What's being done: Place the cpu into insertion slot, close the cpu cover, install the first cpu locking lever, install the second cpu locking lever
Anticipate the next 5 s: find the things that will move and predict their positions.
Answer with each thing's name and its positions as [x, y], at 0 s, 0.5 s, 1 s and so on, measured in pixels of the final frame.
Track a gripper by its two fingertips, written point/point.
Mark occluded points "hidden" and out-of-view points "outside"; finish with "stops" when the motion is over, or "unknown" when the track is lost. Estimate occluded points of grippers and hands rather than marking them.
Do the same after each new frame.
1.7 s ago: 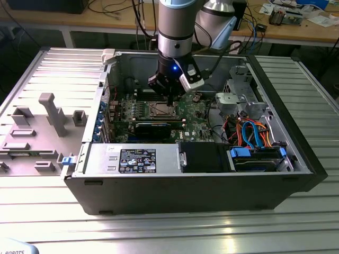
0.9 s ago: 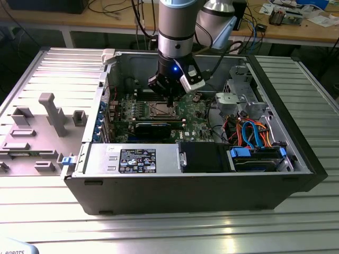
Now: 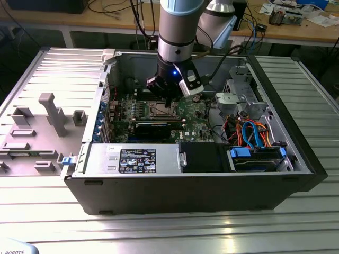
metal CPU locking lever: [171, 111] [170, 112] [169, 112] [168, 113] [167, 114] [165, 114] [164, 115] [163, 116] stops
gripper: [168, 105]/[168, 105] [168, 106]/[168, 106] [167, 109]/[167, 109] [167, 111]/[167, 111] [164, 112]/[164, 112] [160, 113]/[160, 113] [157, 115]/[157, 115] [155, 115]/[155, 115] [153, 116]/[153, 116] stops

